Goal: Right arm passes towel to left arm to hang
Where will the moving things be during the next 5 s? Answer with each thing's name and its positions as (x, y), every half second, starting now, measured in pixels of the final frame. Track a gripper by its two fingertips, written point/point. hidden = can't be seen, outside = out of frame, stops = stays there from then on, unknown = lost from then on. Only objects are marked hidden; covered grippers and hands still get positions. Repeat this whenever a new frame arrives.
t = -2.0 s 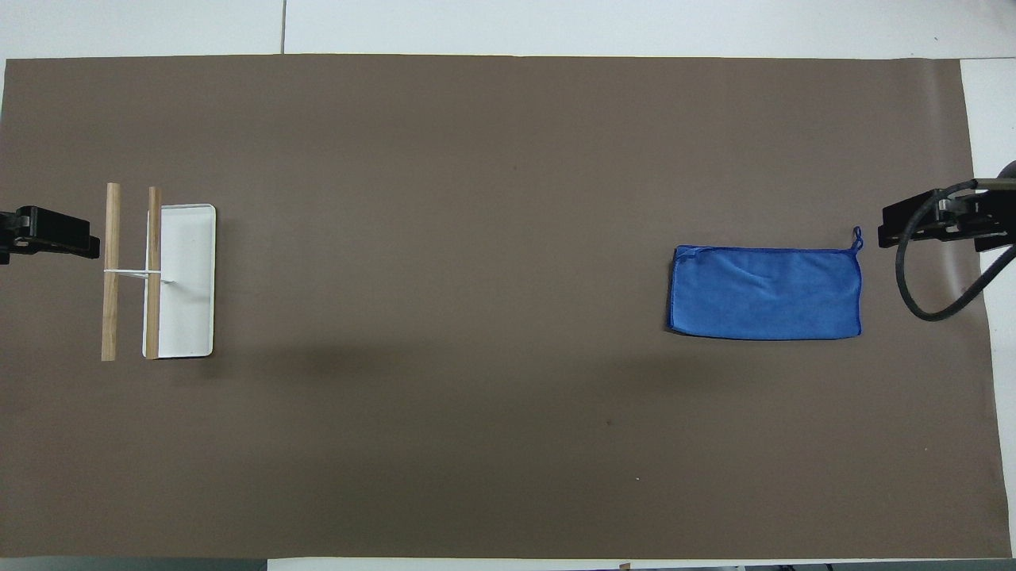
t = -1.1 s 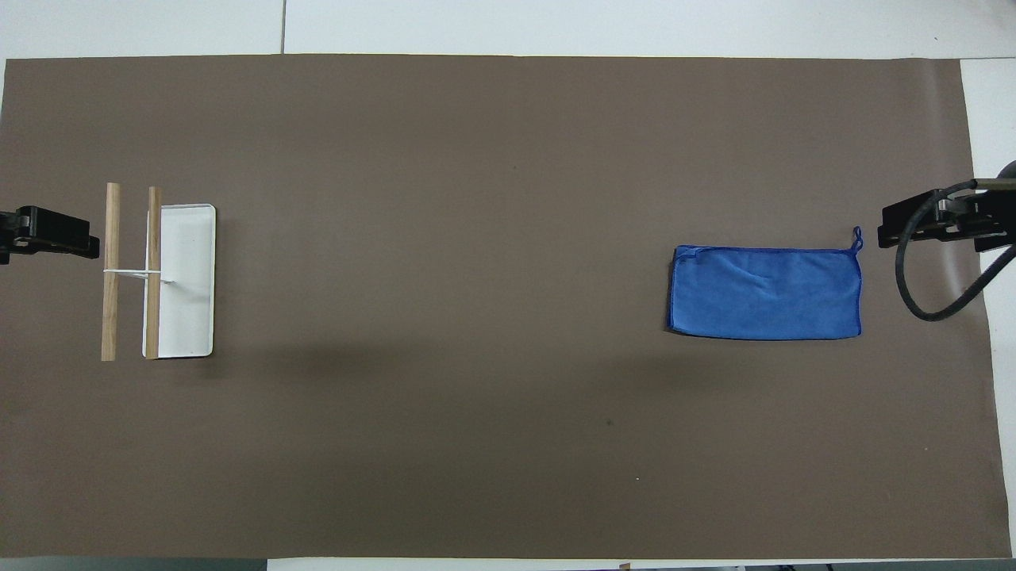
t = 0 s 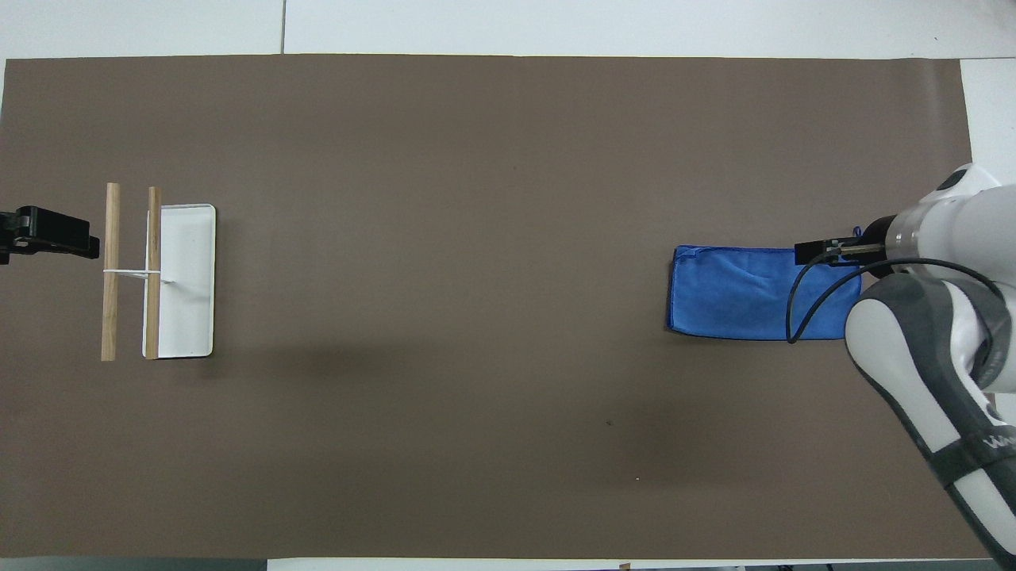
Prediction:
blue towel: (765, 292) (765, 292) (764, 292) (758, 289) (722, 268) (634, 223) (463, 188) (364, 188) (308, 212) (311, 209) (317, 209)
robot's left gripper: (88, 247)/(4, 254) (88, 247)/(4, 254) (88, 247)/(4, 254) (88, 247)/(4, 254) (91, 247)/(6, 253) (92, 246)/(7, 255) (117, 237)/(37, 250) (197, 209)/(142, 250) (260, 183)/(241, 248) (280, 211)/(275, 280) (333, 194)/(336, 265)
robot's right gripper: (857, 254)/(795, 257) (819, 276)/(763, 279) (814, 282)/(764, 280) (791, 280)/(779, 281) (794, 239)/(792, 239) (643, 196)/(641, 194) (480, 155)/(480, 152) (374, 157)/(374, 153) (317, 190)/(317, 187) stops

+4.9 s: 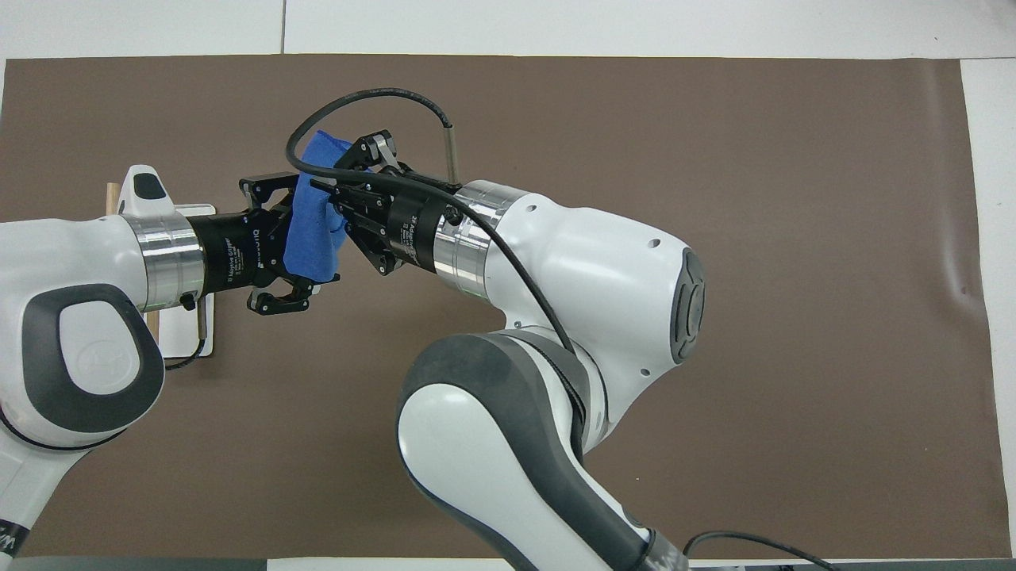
blue towel: (317, 209) (315, 204) (310, 206) (299, 207) (228, 221) (207, 264) (133, 257) (127, 260) (132, 261) stops
robot's left gripper: (330, 196)/(333, 267) (314, 176)/(324, 227) (306, 187)/(306, 189) (275, 181)/(276, 182) (210, 190)/(210, 191) (99, 199)/(99, 200) (11, 215)/(11, 216) outside (15, 235)/(15, 236) outside outside/(0, 264)
robot's right gripper: (320, 187)/(320, 184) (318, 187)/(318, 184) (318, 187)/(317, 184) (324, 184)/(323, 181) (446, 181)/(416, 137) (644, 172)/(594, 143) (802, 220)/(735, 212) (934, 241)/(857, 230) outside/(926, 242) (1010, 254)/(916, 245) (1003, 251)/(910, 247)

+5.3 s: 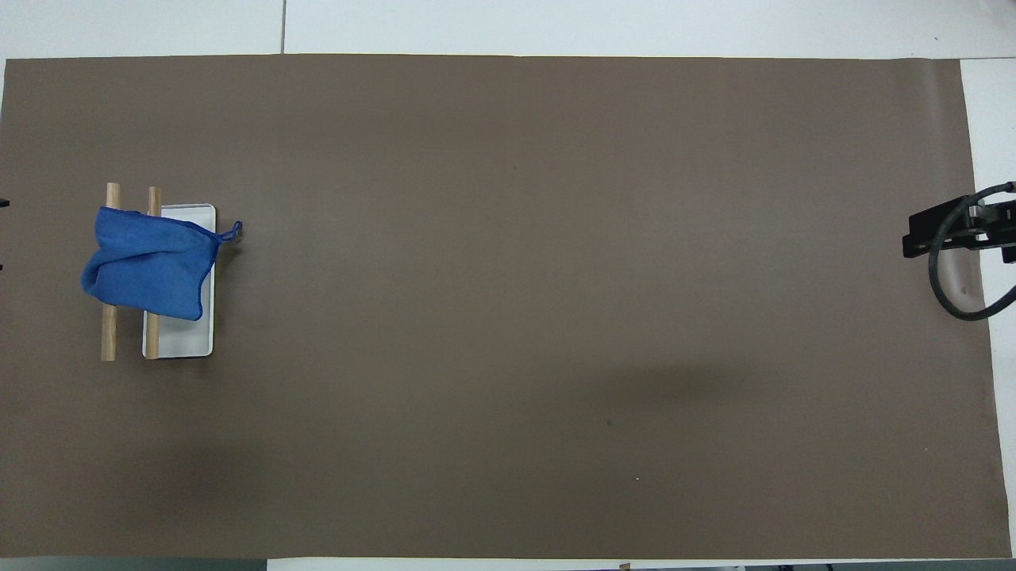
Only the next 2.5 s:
robot's left gripper: outside (78, 191)/(26, 234) (146, 228)/(76, 243) (139, 227)/(61, 238) (122, 228)/(43, 237) (103, 228)/(22, 239)

